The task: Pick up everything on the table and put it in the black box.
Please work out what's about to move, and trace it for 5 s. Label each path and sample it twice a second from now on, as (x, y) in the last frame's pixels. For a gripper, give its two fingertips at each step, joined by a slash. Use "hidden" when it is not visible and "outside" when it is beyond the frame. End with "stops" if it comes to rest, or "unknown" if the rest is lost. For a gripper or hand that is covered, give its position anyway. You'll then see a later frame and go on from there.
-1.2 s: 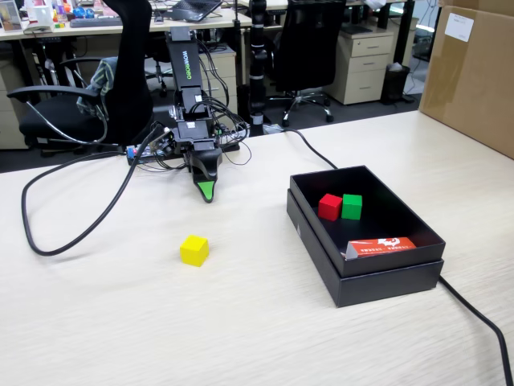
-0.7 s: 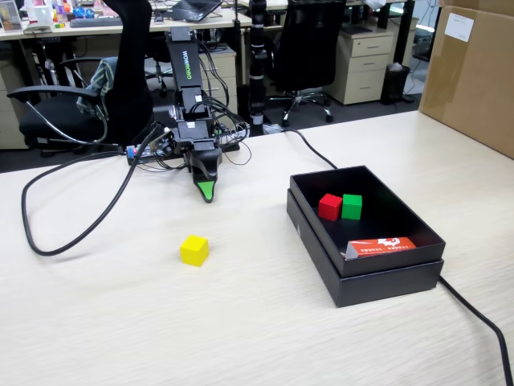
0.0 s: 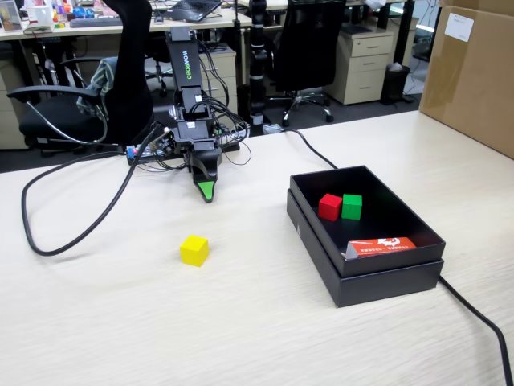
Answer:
yellow cube: (194, 251) (194, 251) (194, 251) (194, 251) (194, 251) (194, 251) (194, 251) (210, 241) (291, 190) (354, 163) (347, 213)
black robot gripper: (208, 201)/(208, 181) (208, 201)/(208, 181) (208, 201)/(208, 181) (207, 198)/(210, 183) (202, 199)/(200, 199) (198, 209)/(188, 221) (197, 239)/(189, 257) (211, 239)/(207, 258) (286, 195)/(300, 200) (345, 172)/(373, 165) (339, 193)/(368, 184)

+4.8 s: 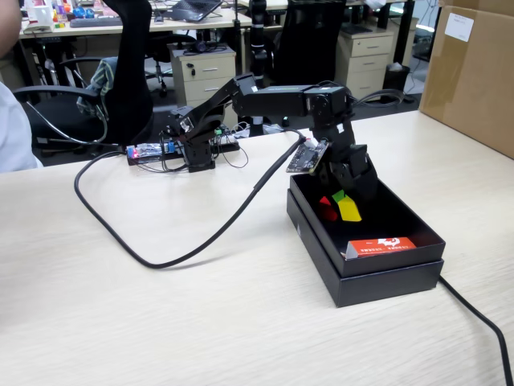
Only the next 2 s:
yellow cube: (350, 207) (343, 221) stops
black robot gripper: (341, 210)/(369, 201) (335, 168)/(367, 159) (239, 142)/(248, 124) (223, 180)/(226, 166) (217, 198)/(216, 181)

